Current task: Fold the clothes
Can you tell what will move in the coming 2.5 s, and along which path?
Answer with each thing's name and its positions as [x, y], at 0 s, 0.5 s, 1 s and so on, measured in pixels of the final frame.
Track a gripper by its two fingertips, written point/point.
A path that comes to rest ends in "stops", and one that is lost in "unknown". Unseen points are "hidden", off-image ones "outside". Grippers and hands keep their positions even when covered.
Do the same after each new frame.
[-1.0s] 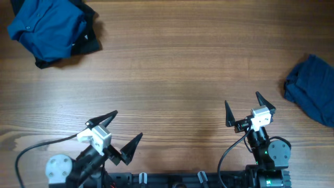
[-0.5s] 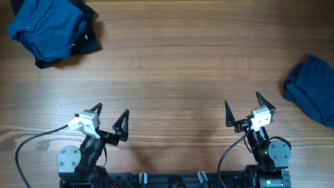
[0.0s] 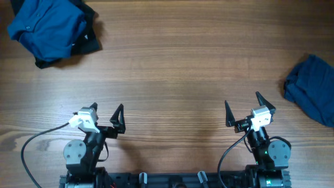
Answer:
robot's left gripper: [96, 104]/[121, 106] [92, 98]/[118, 100] stops

